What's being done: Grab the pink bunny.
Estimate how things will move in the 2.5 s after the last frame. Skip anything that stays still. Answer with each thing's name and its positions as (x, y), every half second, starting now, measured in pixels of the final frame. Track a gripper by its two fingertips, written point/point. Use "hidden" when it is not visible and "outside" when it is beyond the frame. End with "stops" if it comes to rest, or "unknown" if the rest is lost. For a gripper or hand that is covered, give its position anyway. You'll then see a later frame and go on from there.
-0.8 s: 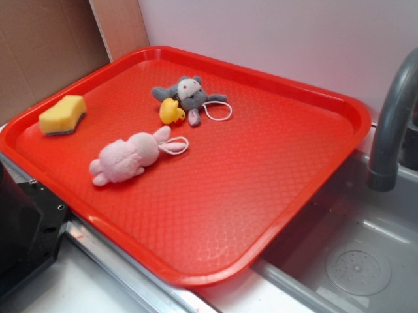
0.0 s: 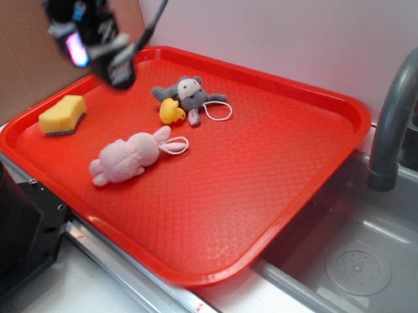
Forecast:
pink plush bunny: (133, 156) (133, 156) (131, 156) (138, 158) (124, 82) (108, 5)
robot's right gripper: (93, 68)/(126, 84) (114, 123)/(144, 142) (115, 135)/(145, 155) (133, 166)/(156, 185) (129, 112)/(154, 125) (103, 0)/(134, 3)

